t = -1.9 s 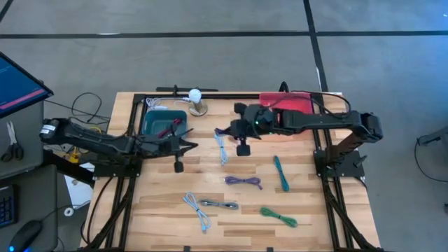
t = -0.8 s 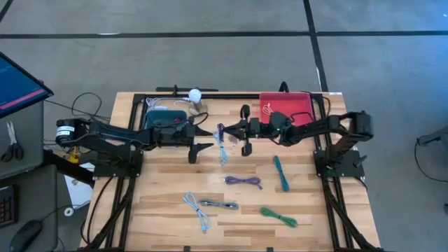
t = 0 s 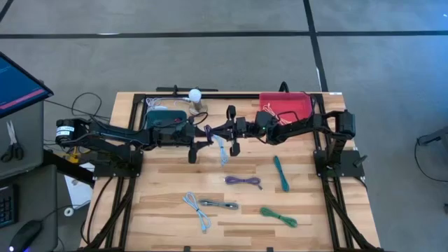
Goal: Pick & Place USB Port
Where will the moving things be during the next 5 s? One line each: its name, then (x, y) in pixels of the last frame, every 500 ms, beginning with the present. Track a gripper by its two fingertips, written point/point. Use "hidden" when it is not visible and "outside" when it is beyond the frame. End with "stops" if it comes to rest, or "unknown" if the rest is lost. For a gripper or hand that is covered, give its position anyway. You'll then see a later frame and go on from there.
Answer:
dark purple coiled cable: (209, 134) (208, 134) (194, 126) (157, 116) hidden hidden hidden hidden hidden hidden (169, 132)
robot's left gripper: (213, 136)/(213, 142) (213, 139)/(213, 140) (202, 131)/(202, 132) (180, 122)/(180, 123) (167, 122)/(168, 123) (163, 125)/(164, 126) (161, 127)/(164, 129) (168, 121)/(173, 125) (179, 119)/(182, 123) (194, 132)/(195, 137) (198, 156)/(197, 163)
robot's right gripper: (210, 131)/(210, 131) (210, 131)/(210, 130) (222, 131)/(222, 129) (236, 131)/(236, 131) (253, 135)/(253, 135) stops

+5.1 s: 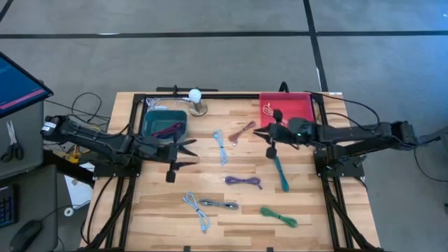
reddish-pink coiled cable: (242, 132) (242, 132) (242, 132) (242, 132) (242, 132) (242, 132) (240, 133) (235, 128) (232, 122) (252, 109) (274, 104)
robot's right gripper: (253, 133)/(253, 132) (246, 138)/(246, 129) (246, 138)/(246, 129) (244, 137)/(243, 129) (243, 134)/(242, 126) (242, 133)/(242, 126) (241, 134)/(241, 129) (240, 130)/(240, 130) (233, 123)/(233, 123) (253, 109)/(253, 109) (275, 107)/(275, 107)

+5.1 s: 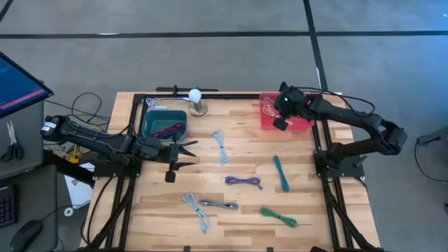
reddish-pink coiled cable: (278, 104) (279, 107) (280, 111) (279, 119) (279, 122) hidden hidden hidden (279, 122) stops
robot's right gripper: (278, 108)/(278, 108) (281, 111)/(281, 111) (282, 112)/(282, 112) (281, 114)/(283, 111) (255, 118)/(255, 115) (245, 135)/(245, 131) (245, 143)/(245, 140) (245, 146)/(245, 143) (241, 153)/(241, 151) stops

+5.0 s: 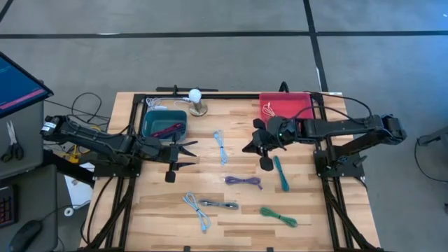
robot's left gripper: (196, 156)/(195, 163) (198, 148)/(198, 153) (205, 144)/(205, 148) (206, 144)/(206, 148) (205, 144)/(205, 148) (199, 134)/(200, 139) (191, 125)/(192, 127) (190, 131)/(191, 131) stops
robot's right gripper: (243, 152)/(243, 151) (241, 151)/(241, 151) (258, 147)/(258, 147) (258, 149)/(258, 149) (261, 140)/(261, 140) (260, 126)/(260, 126) (248, 124)/(248, 124) (241, 135)/(242, 133) (223, 150)/(228, 146) (220, 155)/(225, 149) (220, 153)/(222, 151)

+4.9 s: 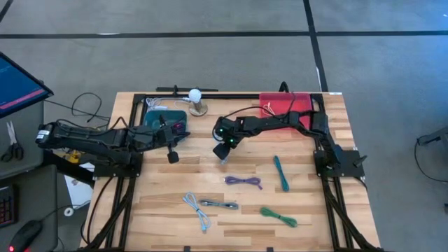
light blue coiled cable: (221, 146) (218, 146) (218, 143) (218, 143) (218, 143) (218, 143) (218, 143) (218, 143) (218, 143) (224, 135) (235, 121)
robot's right gripper: (219, 154)/(223, 150) (221, 152)/(221, 151) (219, 135)/(219, 135) (224, 134)/(224, 134) (223, 144)/(224, 140) (221, 148)/(224, 138) (221, 150)/(224, 141) (221, 149)/(224, 142) (223, 146)/(223, 145) (223, 141)/(223, 141) (230, 121)/(230, 121)

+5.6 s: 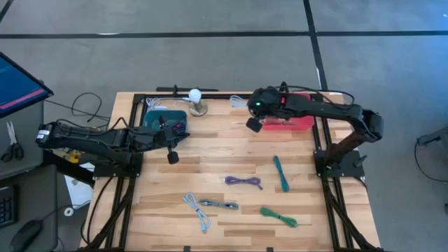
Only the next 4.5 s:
light blue coiled cable: (247, 104) (270, 104) (282, 110) (283, 112) stops
robot's right gripper: (253, 109)/(253, 109) (274, 106)/(274, 106) (286, 113)/(286, 113) (287, 114)/(287, 114) (281, 109)/(283, 108) (267, 119)/(269, 117) (257, 117)/(258, 115) (265, 131)/(266, 129) (279, 154)/(284, 148) (280, 164)/(288, 157)

